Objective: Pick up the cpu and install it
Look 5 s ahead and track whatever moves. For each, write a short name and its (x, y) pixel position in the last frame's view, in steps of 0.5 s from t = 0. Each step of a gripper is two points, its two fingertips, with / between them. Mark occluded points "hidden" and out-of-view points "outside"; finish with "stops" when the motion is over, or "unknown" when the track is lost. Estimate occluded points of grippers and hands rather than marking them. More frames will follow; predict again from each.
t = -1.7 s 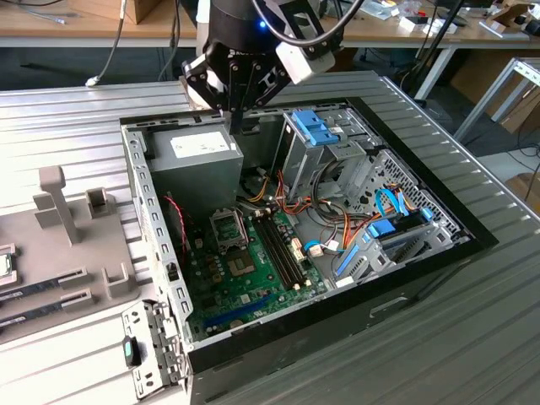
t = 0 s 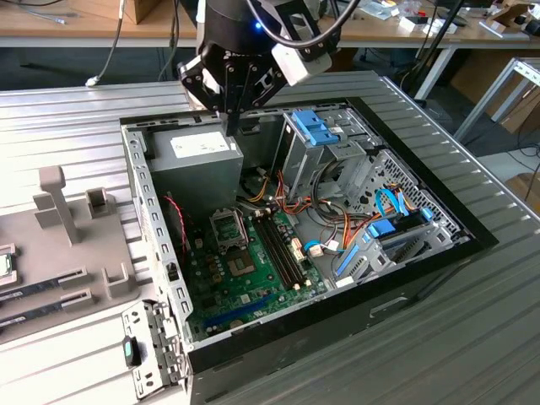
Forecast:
gripper: (230, 131)/(229, 131) (228, 131)/(227, 131) (226, 131)/(226, 131) (224, 131)/(224, 131) (222, 132)/(221, 132) (221, 132)/(220, 132) (219, 132)/(219, 132) (218, 132)/(218, 132) (217, 132)/(216, 132) stops

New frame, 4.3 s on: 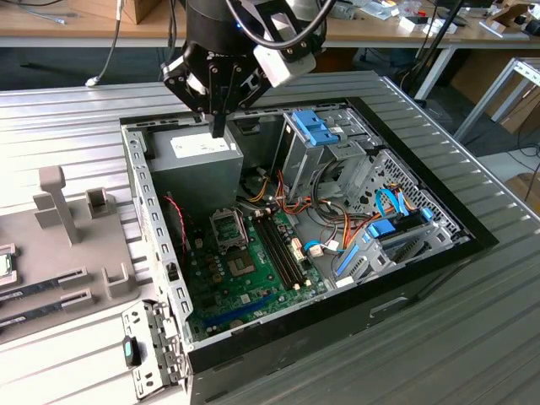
gripper: (216, 132)/(216, 132) (214, 133)/(214, 133) (213, 133)/(212, 133) (211, 133)/(211, 133) (209, 133)/(208, 133) (207, 133)/(207, 133) (206, 134)/(205, 134) (204, 134)/(204, 134) (202, 134)/(201, 134) stops

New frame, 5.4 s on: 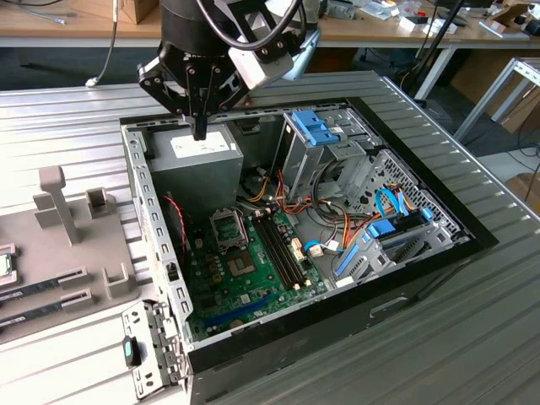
gripper: (199, 134)/(198, 135) (197, 135)/(197, 135) (196, 135)/(195, 135) (194, 135)/(194, 135) (193, 135)/(192, 135) (192, 135)/(191, 135) (190, 136)/(190, 136) (188, 136)/(187, 136) (186, 136)/(185, 136) stops

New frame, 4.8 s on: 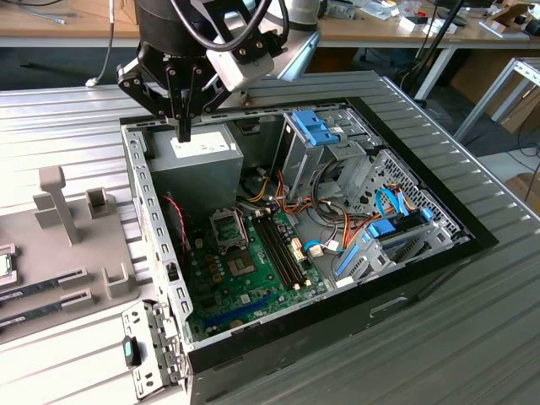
gripper: (183, 136)/(182, 136) (182, 137)/(181, 137) (180, 137)/(180, 137) (178, 137)/(178, 137) (177, 137)/(176, 137) (175, 137)/(175, 137) (173, 138)/(173, 138) (172, 138)/(171, 138) (170, 138)/(169, 138) stops

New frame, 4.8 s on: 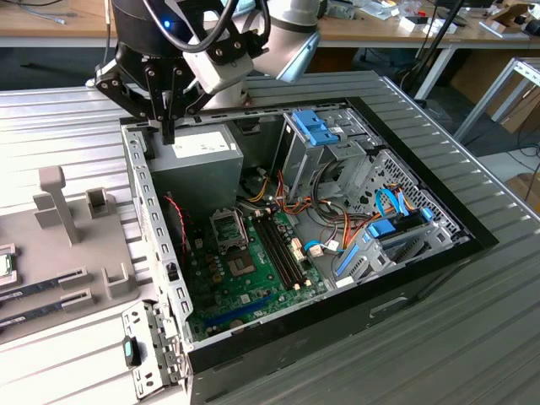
gripper: (167, 138)/(167, 138) (165, 139)/(165, 139) (164, 139)/(163, 139) (162, 139)/(162, 139) (161, 139)/(161, 139) (160, 139)/(159, 139) (159, 139)/(158, 140) (157, 140)/(157, 140) (156, 140)/(155, 140) stops

